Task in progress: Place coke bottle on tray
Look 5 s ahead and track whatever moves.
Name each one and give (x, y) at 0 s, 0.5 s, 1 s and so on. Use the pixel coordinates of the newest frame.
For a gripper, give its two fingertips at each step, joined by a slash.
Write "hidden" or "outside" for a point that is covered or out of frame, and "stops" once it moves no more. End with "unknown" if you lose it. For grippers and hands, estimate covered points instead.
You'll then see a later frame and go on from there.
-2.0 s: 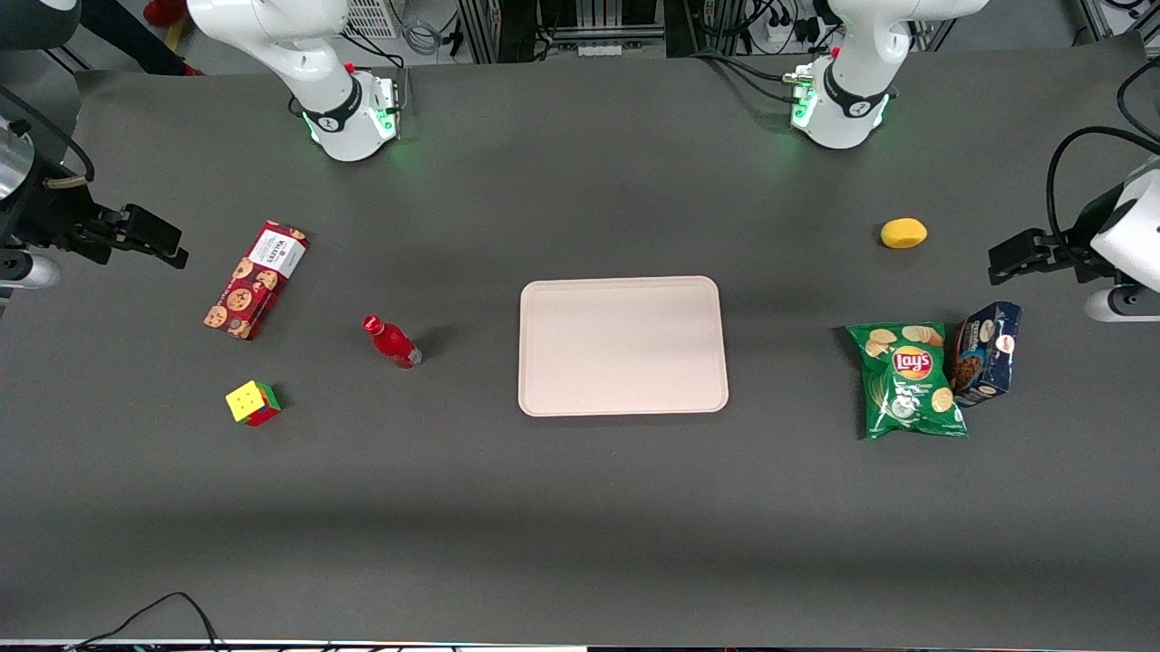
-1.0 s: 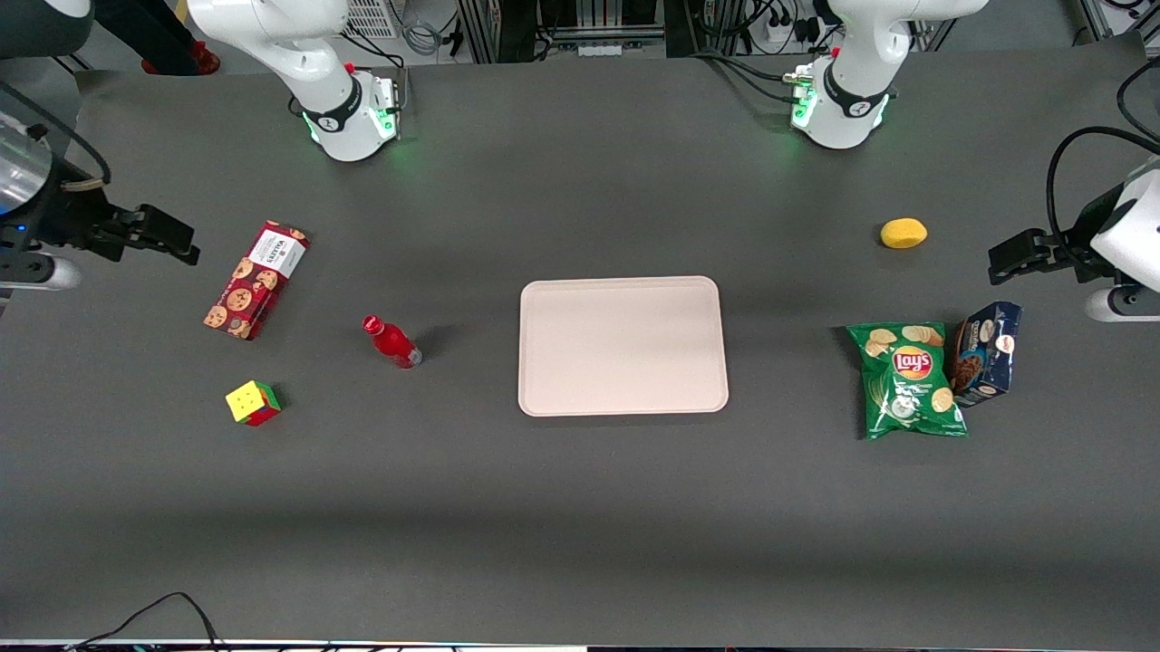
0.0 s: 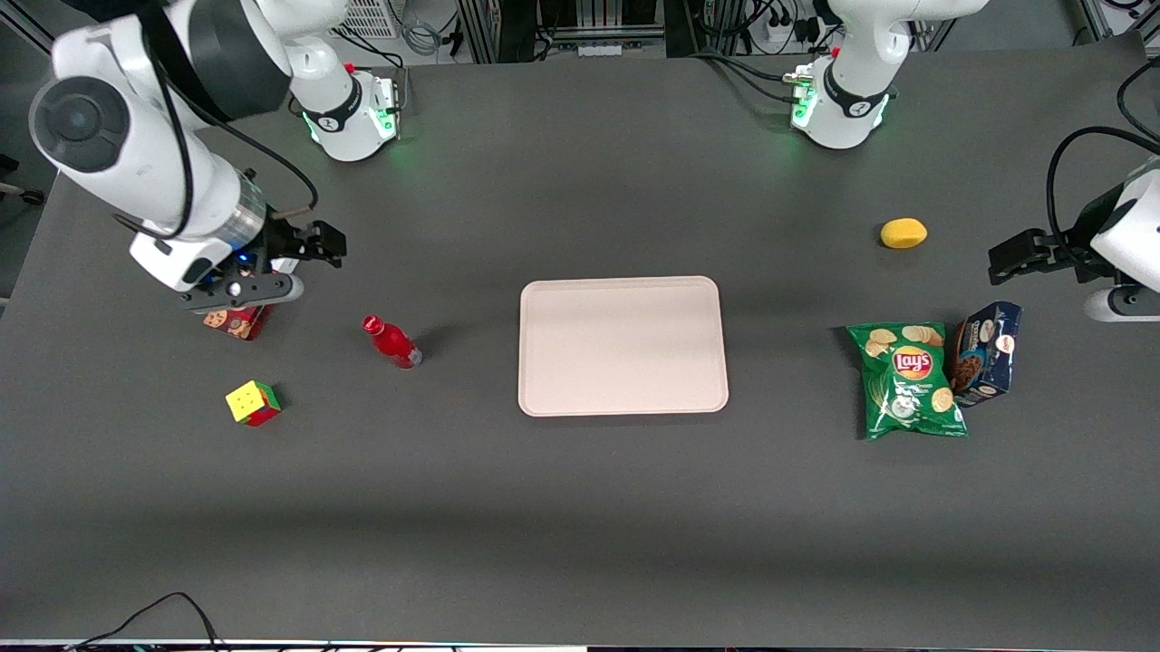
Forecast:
red coke bottle: (393, 342) (393, 342) (393, 342) (393, 342) (393, 342) (393, 342) (393, 342) (393, 342) (393, 342) (379, 335) (407, 320)
gripper: (271, 270)/(335, 260) (314, 312)/(370, 303) (334, 328)/(387, 319) (349, 332)/(399, 323) (354, 331)/(403, 322) (357, 332)/(406, 323) (360, 336)/(409, 327) (364, 340)/(408, 331) (375, 340)/(400, 335) (371, 339)/(397, 334) (327, 309)/(358, 302)

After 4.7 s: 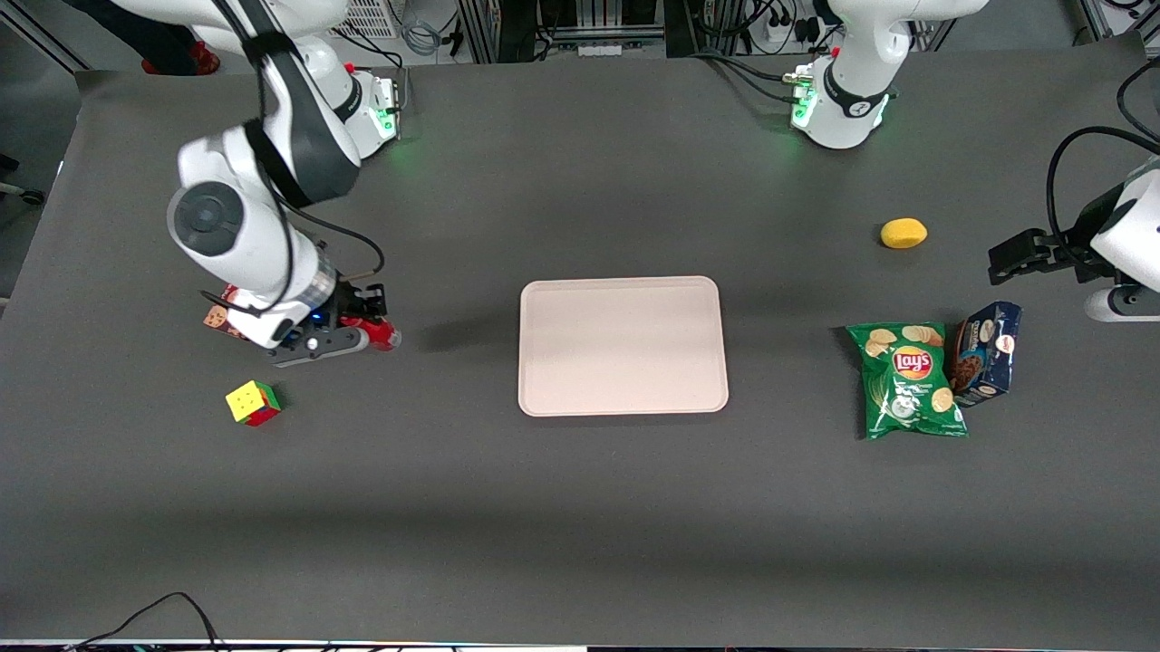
red coke bottle: (372, 331) (440, 310) (509, 288) (550, 287) (552, 315) (554, 343) stops
gripper: (348, 327)/(376, 321) (342, 300)/(374, 291) (479, 248)/(511, 243) (548, 276)/(578, 273) (555, 319)/(583, 317) (542, 341)/(569, 339) (543, 346)/(570, 343) (531, 347)/(576, 343) (529, 348)/(581, 343) (446, 301)/(510, 295) (325, 270)/(390, 273)

